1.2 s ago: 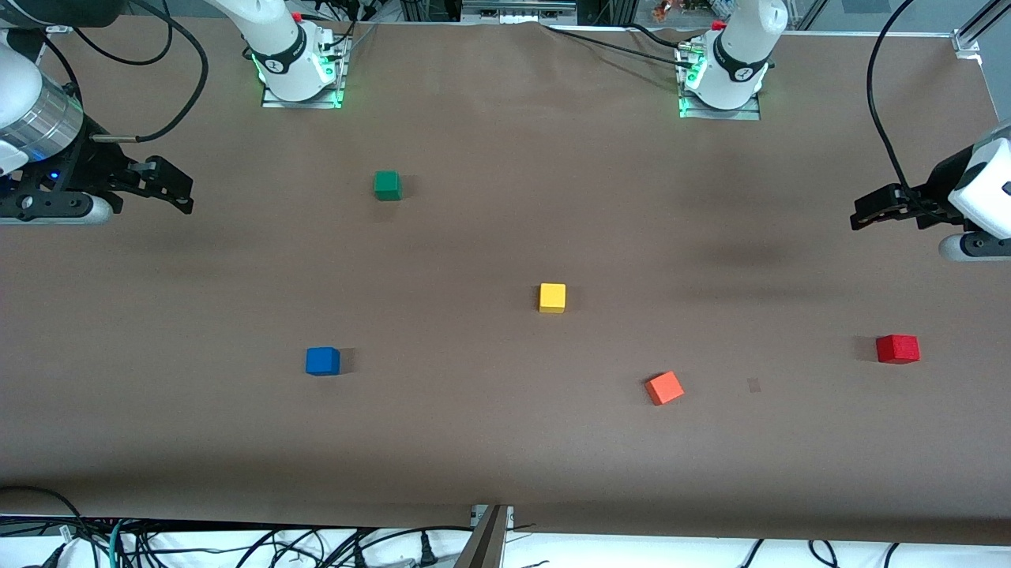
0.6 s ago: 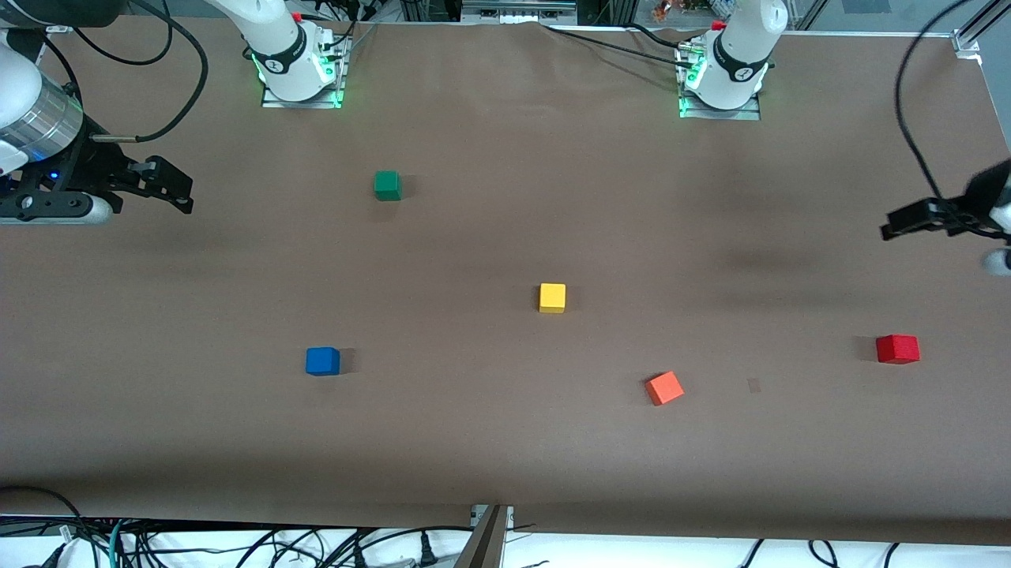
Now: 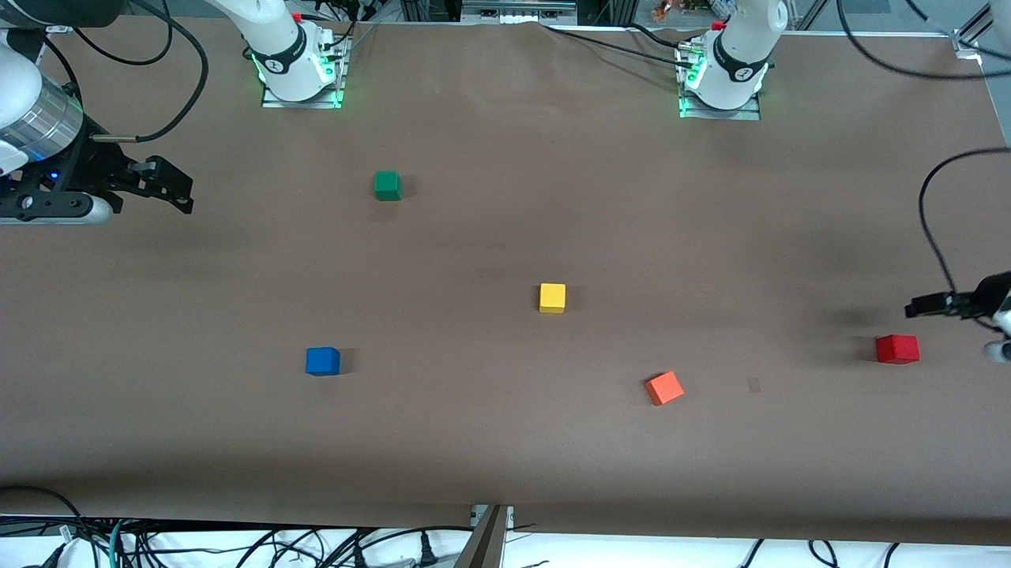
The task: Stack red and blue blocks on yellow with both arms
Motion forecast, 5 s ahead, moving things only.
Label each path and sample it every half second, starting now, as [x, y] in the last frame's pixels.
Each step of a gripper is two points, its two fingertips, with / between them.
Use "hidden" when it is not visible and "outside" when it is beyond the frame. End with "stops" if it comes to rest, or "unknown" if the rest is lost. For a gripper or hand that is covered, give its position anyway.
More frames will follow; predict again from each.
red block: [897, 349] [897, 349] [897, 349] [897, 349] [880, 353] [845, 360] hidden hidden hidden [554, 292] [554, 292]
blue block: [322, 361] [322, 361] [322, 361] [322, 361] [322, 361] [322, 361] [322, 361] [322, 361] [324, 358] [328, 353] [339, 342]
robot's left gripper: [909, 311]/[959, 312] [891, 341]/[937, 347] [888, 344]/[933, 351] [886, 346]/[926, 352] [883, 360]/[909, 365] [820, 355]/[848, 361] [650, 314]/[678, 320] [564, 280]/[589, 289] [542, 275]/[567, 282] [543, 282]/[567, 289] [542, 286]/[567, 293]
robot's right gripper: [123, 208]/[187, 209] [140, 219]/[202, 219] [203, 273]/[257, 270] [263, 334]/[309, 330] [300, 364]/[342, 359] [306, 370]/[348, 365] [296, 372]/[337, 366] [299, 368]/[336, 363] [310, 363]/[335, 360] [313, 358]/[339, 356] [328, 342]/[356, 342]

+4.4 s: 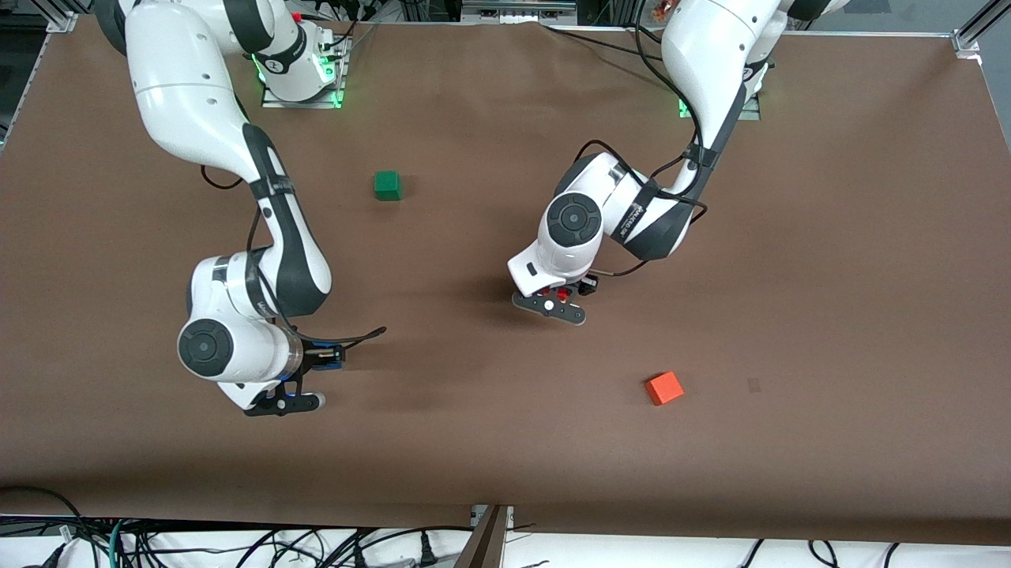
blue block: [325, 355] [337, 344] [348, 334] [384, 321] [448, 307] [511, 292] [539, 286] [546, 283] [553, 281] stops
robot's left gripper: [543, 280]/[567, 288] [541, 287]/[566, 293] [543, 286]/[567, 292] [539, 289]/[580, 299] [621, 317]/[675, 319] [760, 297]/[821, 293] [822, 283]/[883, 281] [853, 252]/[914, 251] [839, 224]/[898, 225] stops
robot's right gripper: [311, 360]/[336, 357] [328, 347]/[355, 347] [335, 331]/[364, 332] [338, 333]/[367, 334] [400, 319]/[428, 325] [506, 289]/[532, 298] [528, 288]/[552, 297] [544, 276]/[568, 286] [545, 277]/[569, 287] [544, 276]/[570, 287] [526, 274]/[566, 293]

